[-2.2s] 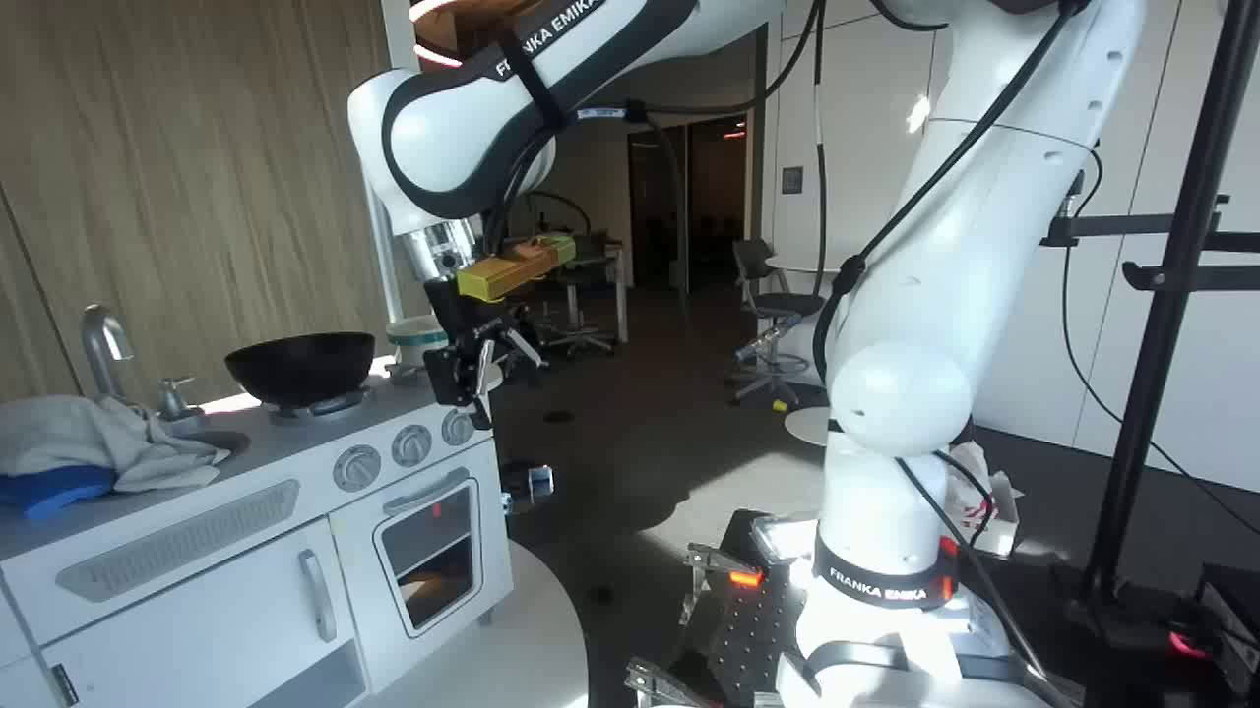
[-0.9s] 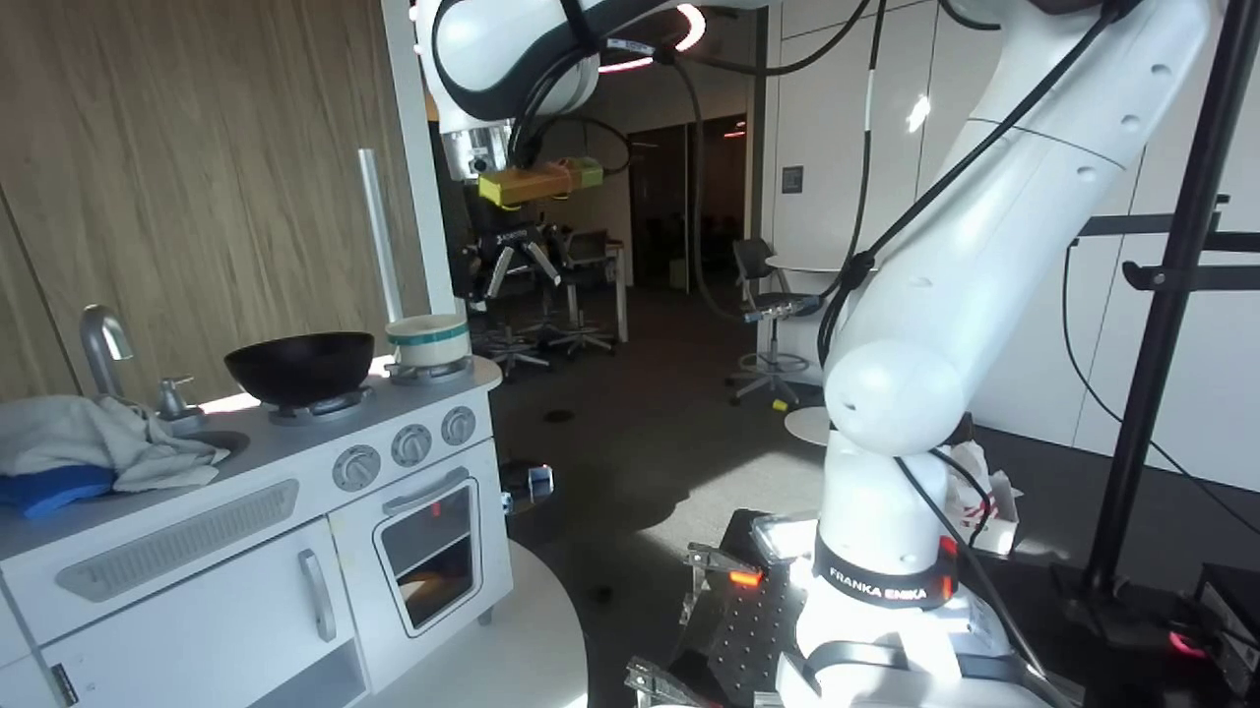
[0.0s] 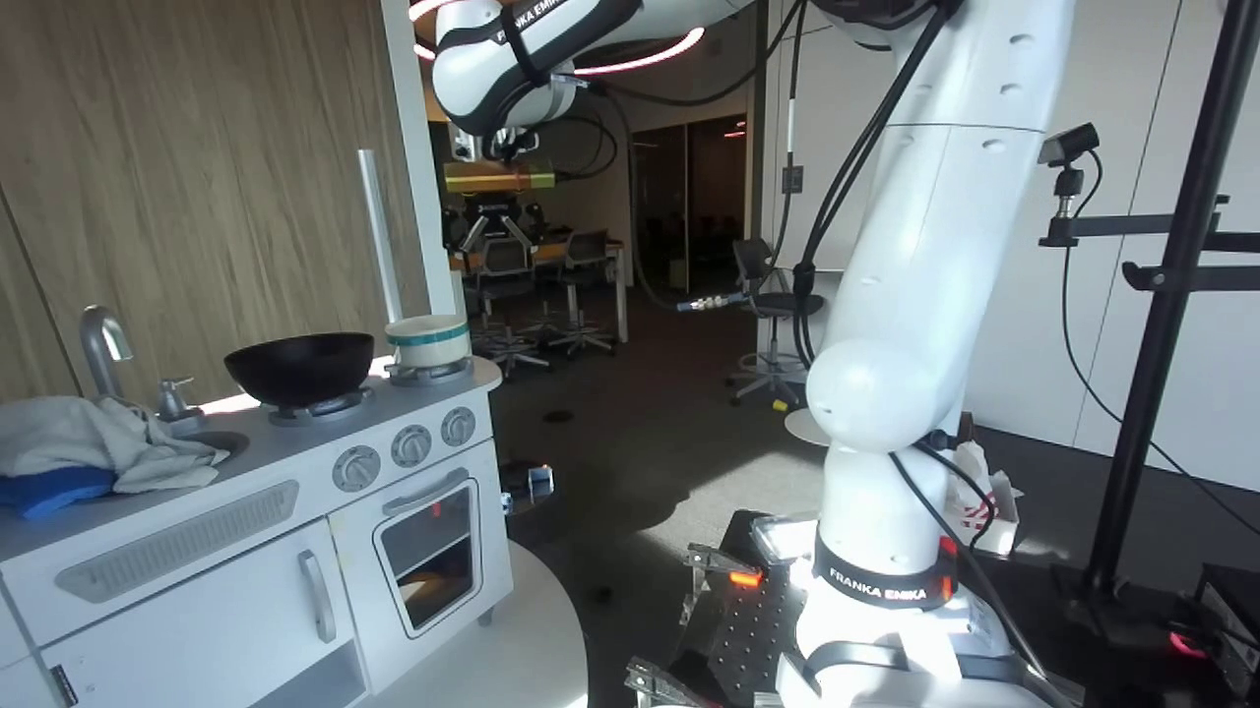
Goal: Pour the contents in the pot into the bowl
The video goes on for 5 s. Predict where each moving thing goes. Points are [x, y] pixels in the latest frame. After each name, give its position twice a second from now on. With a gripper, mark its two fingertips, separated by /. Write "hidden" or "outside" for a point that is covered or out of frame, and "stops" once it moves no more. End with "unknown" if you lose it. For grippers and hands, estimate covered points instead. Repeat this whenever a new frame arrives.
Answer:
white pot with teal stripe: [429, 342] [429, 342] [429, 342] [429, 342] [429, 342] [429, 342] [427, 341] [439, 331] [457, 304] [459, 249] [441, 228]
gripper: [527, 267]/[472, 273] [505, 284]/[451, 292] [492, 306]/[440, 318] [478, 319]/[425, 333] [489, 322]/[437, 335] [479, 329]/[447, 337] [464, 332]/[461, 333] [477, 323]/[474, 324] [497, 281]/[494, 283] [489, 212]/[487, 215] [459, 186]/[457, 189]

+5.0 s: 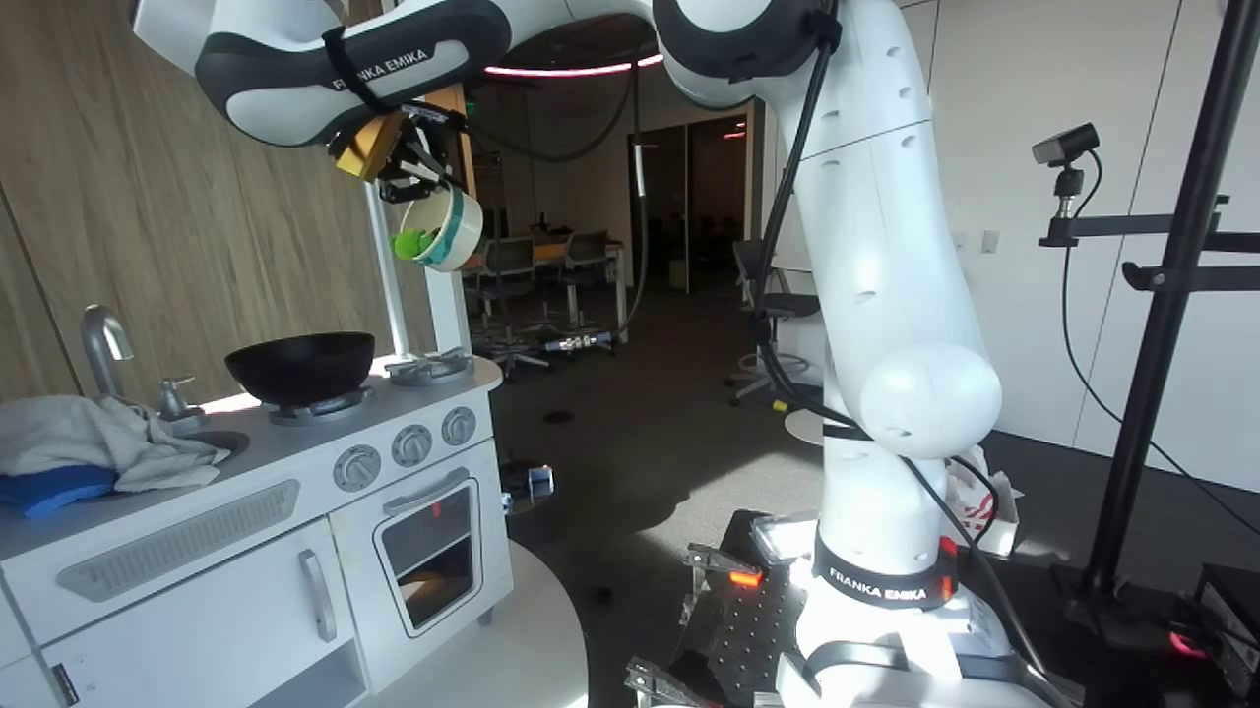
white pot with teal stripe: [441, 228] [417, 230] [395, 235] [370, 247] [345, 261] [321, 274] [308, 277] stops
green toy food: [413, 246] [392, 249] [371, 255] [348, 267] [324, 280] [302, 294] [293, 300] [292, 294] hidden hidden hidden
gripper: [459, 186]/[457, 189] [428, 186]/[427, 189] [403, 190]/[402, 194] [368, 196]/[367, 200] [340, 216]/[340, 220] [320, 220]/[320, 224] [296, 227]/[297, 231] [282, 210]/[283, 214] [288, 215]/[290, 219] [305, 227]/[307, 231] [285, 230]/[287, 234]

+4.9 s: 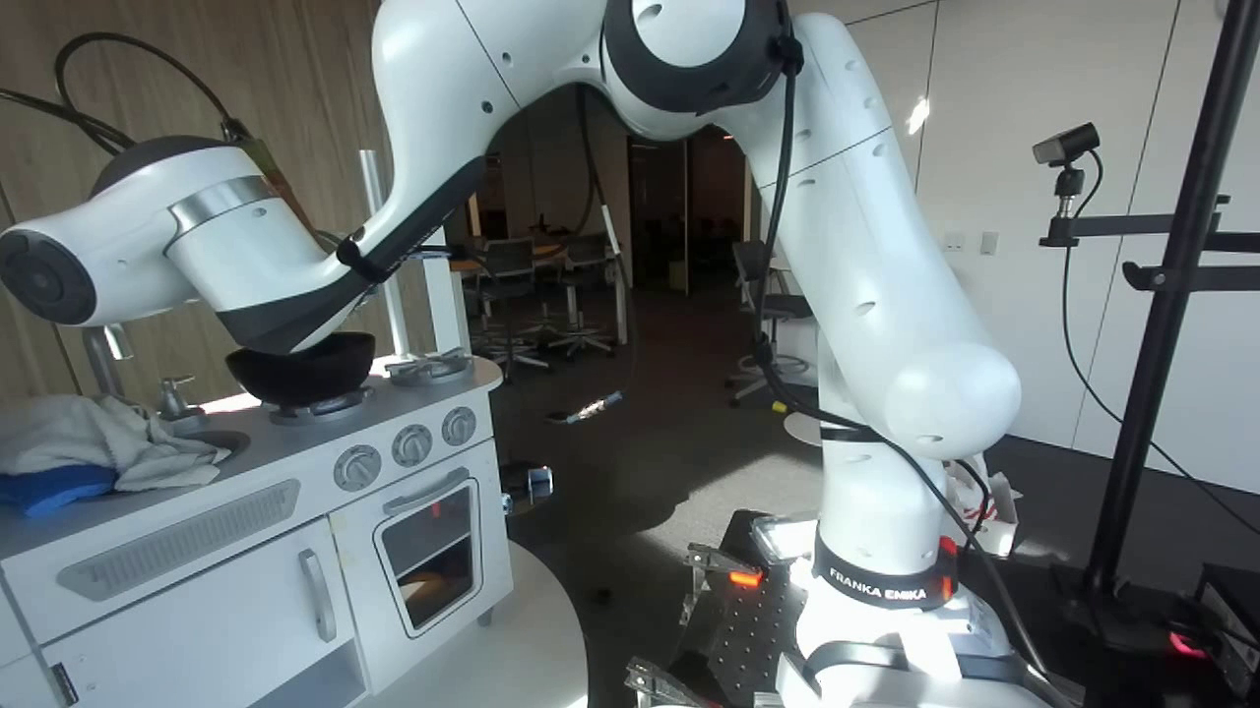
white pot with teal stripe: [307, 277] [302, 279] [292, 266] [275, 233] [265, 192] [310, 117] [367, 132] [391, 165] [415, 198] [431, 228] [430, 251]
gripper: [291, 229]/[293, 232] [238, 228]/[241, 232] [228, 194]/[231, 199] [226, 190]/[229, 194] [218, 113]/[221, 118] [308, 47]/[308, 52] [391, 86]/[389, 90] [444, 140]/[441, 142] [468, 173]/[465, 175] [467, 205]/[464, 207] [462, 232]/[459, 234]

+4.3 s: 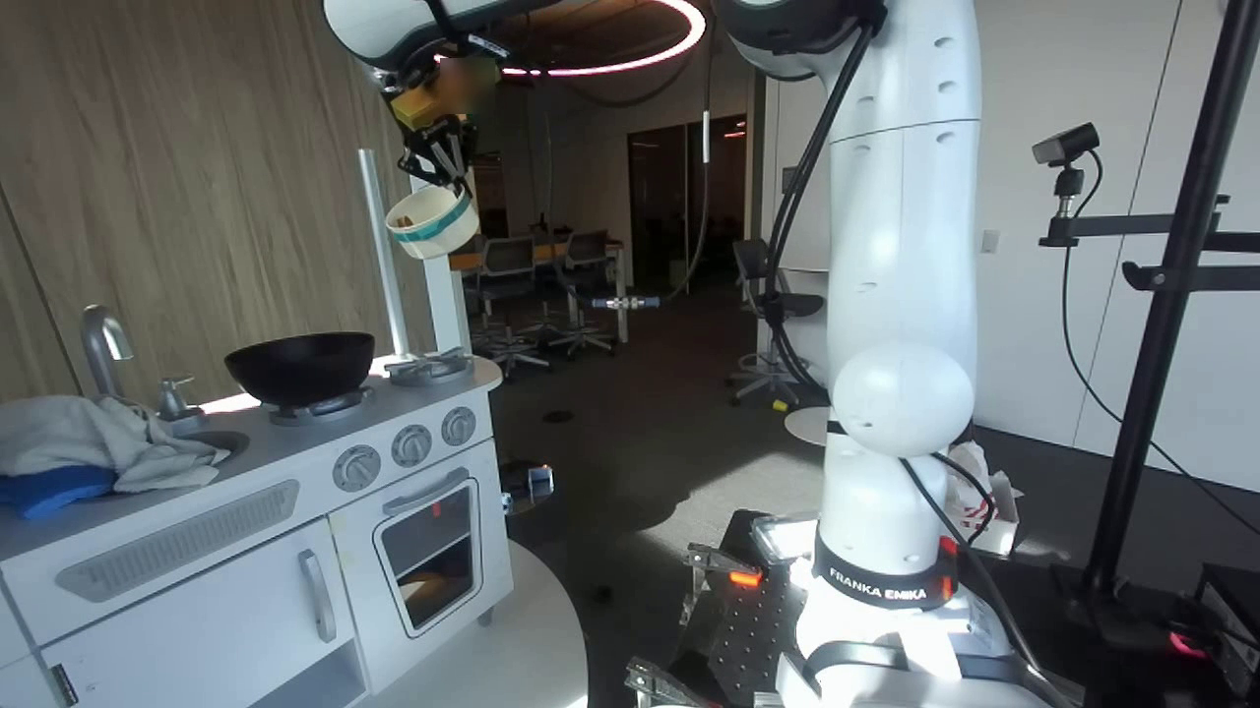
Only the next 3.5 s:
white pot with teal stripe: [431, 220] [430, 243] [430, 266] [429, 287] [427, 304] [426, 319] [427, 332] [427, 340]
gripper: [467, 196]/[464, 198] [464, 222]/[462, 224] [461, 247]/[459, 249] [461, 264]/[459, 266] [459, 281]/[456, 283] [459, 298]/[456, 299] [459, 310]/[456, 312] [464, 305]/[443, 319]

